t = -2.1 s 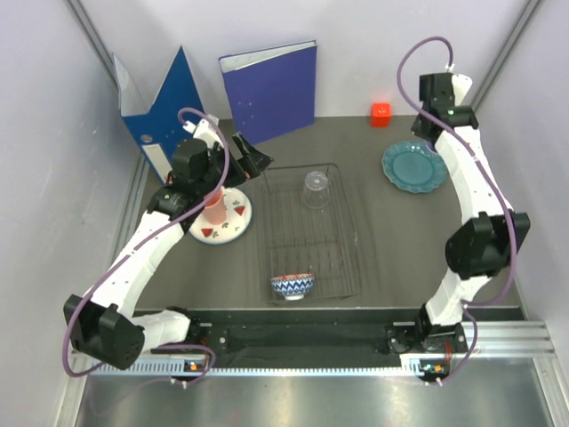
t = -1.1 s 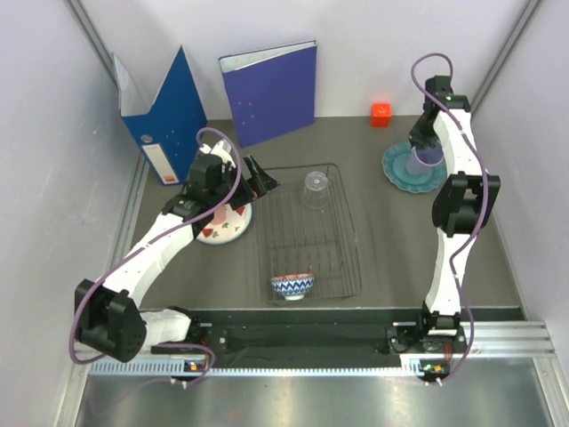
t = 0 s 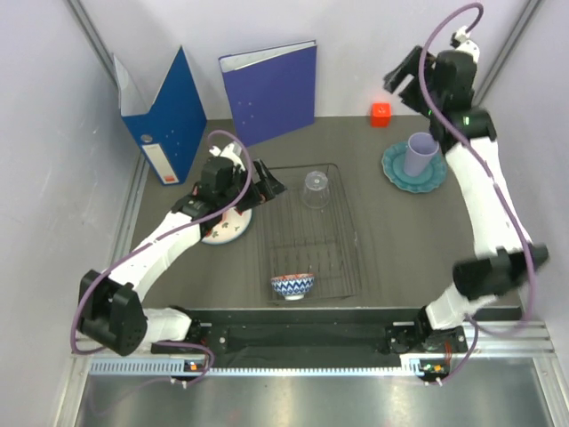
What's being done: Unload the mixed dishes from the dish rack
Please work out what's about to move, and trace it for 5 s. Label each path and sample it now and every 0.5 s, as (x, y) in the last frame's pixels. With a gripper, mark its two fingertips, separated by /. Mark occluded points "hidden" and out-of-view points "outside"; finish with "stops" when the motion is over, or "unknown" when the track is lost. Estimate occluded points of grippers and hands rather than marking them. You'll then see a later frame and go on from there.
clear drinking glass: (316, 189) (316, 189) (316, 189) hidden hidden (317, 177) (316, 173) (316, 168) (322, 172) (329, 176) hidden
robot's left gripper: (264, 199)/(286, 189) (293, 192)/(321, 190) (302, 190)/(330, 190) (302, 189)/(327, 189) (303, 186)/(324, 187) (297, 176)/(319, 178) (293, 173)/(304, 167) (312, 169)/(309, 162) (319, 173)/(316, 168) (321, 175)/(319, 171) (274, 154)/(286, 144)
robot's right gripper: (387, 80)/(412, 95) (349, 169)/(376, 173) (367, 171)/(394, 176) (366, 178)/(393, 183) (365, 180)/(390, 185) (364, 180)/(389, 185) (360, 184)/(381, 187) (349, 182)/(362, 182) (333, 180)/(344, 180) (334, 173)/(334, 173) (387, 138)/(388, 138)

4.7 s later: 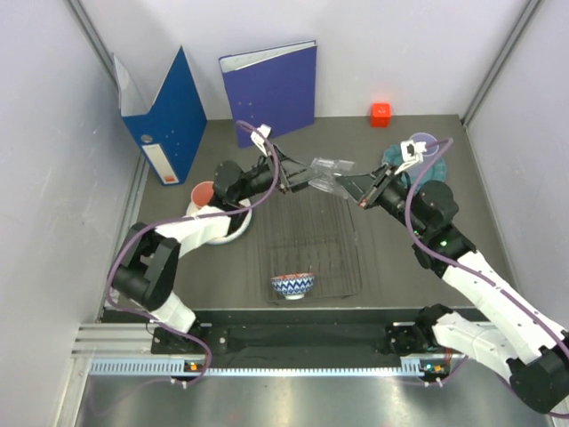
clear drinking glass: (332, 176) hidden (423, 230) (428, 232) stops
robot's left gripper: (320, 175)/(320, 169) (267, 160)/(281, 148) (266, 186)/(282, 171) (266, 191)/(283, 176) (267, 194)/(284, 180) (268, 195)/(287, 185) (287, 236)/(306, 254) (286, 272)/(293, 293) (287, 269)/(294, 291) (295, 275)/(298, 285) (299, 289)/(299, 289)
robot's right gripper: (339, 175)/(339, 175) (419, 150)/(419, 150) (417, 217)/(418, 217) (423, 221)/(423, 221) (419, 220)/(425, 223) (411, 162)/(429, 174) (375, 187)/(391, 188) (372, 194)/(387, 193) (369, 197)/(384, 195) (368, 201)/(382, 199) (367, 201)/(381, 199)

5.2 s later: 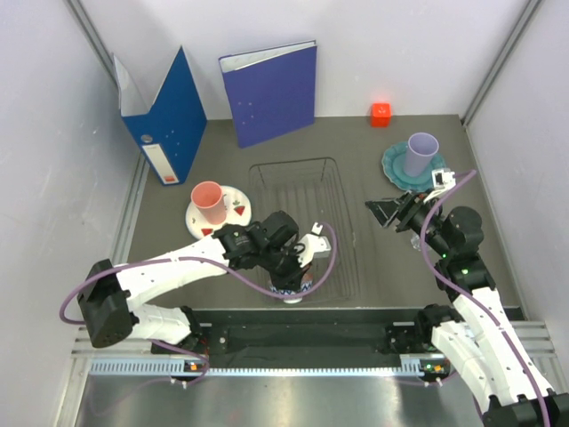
blue zigzag bowl with red patterned inside: (292, 286) (296, 271) (299, 254) (300, 225) (308, 199) (327, 207) (341, 214) (339, 218) (336, 218) (335, 221) (335, 222)
wire dish rack: (303, 229) (306, 221) (308, 217) stops
robot's left gripper: (299, 289)/(299, 289) (299, 286)/(299, 286) (304, 260)/(304, 260) (304, 235)/(304, 235) (320, 226)/(320, 226) (338, 235)/(338, 235) (341, 244)/(341, 244) (334, 244)/(334, 245) (332, 244)/(332, 244) (328, 247)/(328, 247) (327, 246)/(327, 246)
robot's right gripper: (367, 201)/(381, 199) (367, 201)/(381, 199) (367, 201)/(381, 200) (372, 187)/(387, 189) (354, 190)/(374, 191) (341, 200)/(361, 198) (347, 203)/(349, 203) (349, 207)/(349, 206) (346, 205)/(349, 204) (344, 209)/(353, 207) (347, 210)/(347, 210)

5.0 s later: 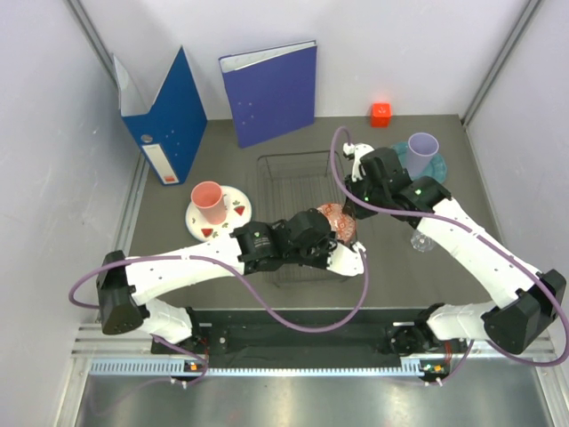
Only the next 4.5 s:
blue zigzag bowl with red patterned inside: (335, 222) (335, 215) (340, 207) (377, 188) (380, 202) (379, 207) (375, 223) (374, 229) stops
robot's left gripper: (327, 246)/(327, 246) (327, 234)/(327, 239) (316, 196)/(326, 231) (283, 169)/(307, 196) (260, 176)/(293, 188) (252, 187)/(285, 193) (255, 195)/(288, 198) (258, 201)/(290, 205) (257, 205)/(289, 209) (259, 214)/(290, 214)
robot's right gripper: (347, 210)/(347, 210) (351, 203)/(351, 203) (358, 203)/(358, 203) (401, 183)/(401, 183) (401, 212)/(402, 212) (401, 213)/(402, 213) (397, 227)/(397, 227) (392, 233)/(395, 234) (393, 204)/(410, 214) (372, 187)/(399, 189)

